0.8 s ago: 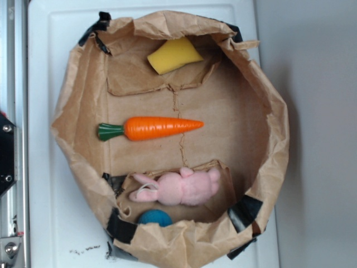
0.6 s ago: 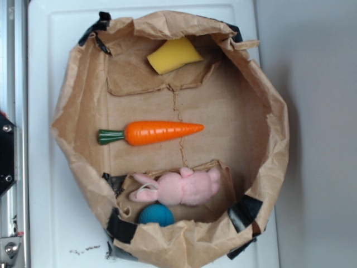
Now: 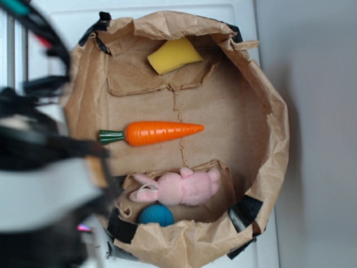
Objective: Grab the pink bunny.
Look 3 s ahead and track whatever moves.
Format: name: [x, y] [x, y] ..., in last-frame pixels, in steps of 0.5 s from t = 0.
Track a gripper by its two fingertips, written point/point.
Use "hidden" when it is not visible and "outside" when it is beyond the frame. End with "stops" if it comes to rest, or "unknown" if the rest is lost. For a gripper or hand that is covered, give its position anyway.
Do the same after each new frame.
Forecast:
black robot gripper: [64, 148]/[64, 234] [196, 135]/[190, 220] [184, 126]/[180, 202] [171, 116]/[170, 185] [182, 140]/[181, 197] [193, 167]/[193, 210] [191, 174]/[191, 202]

